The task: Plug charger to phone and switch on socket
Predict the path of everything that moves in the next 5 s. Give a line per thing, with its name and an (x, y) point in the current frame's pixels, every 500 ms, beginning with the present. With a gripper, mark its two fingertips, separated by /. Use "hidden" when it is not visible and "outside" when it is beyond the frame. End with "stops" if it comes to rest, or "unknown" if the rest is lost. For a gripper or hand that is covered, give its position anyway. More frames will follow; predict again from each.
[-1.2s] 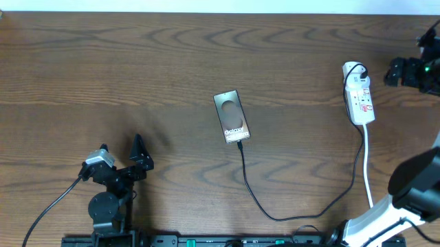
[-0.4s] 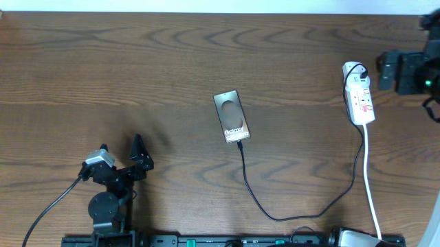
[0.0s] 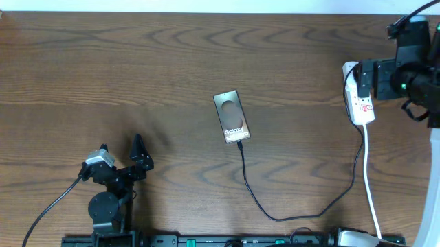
robot's right gripper: (354, 73)/(400, 68) (326, 89)/(365, 82) (289, 114)/(317, 105) (282, 147)/(308, 137) (283, 159)/(310, 148) (290, 160)/(320, 152) (301, 149)/(335, 140) (307, 144)/(345, 137) stops

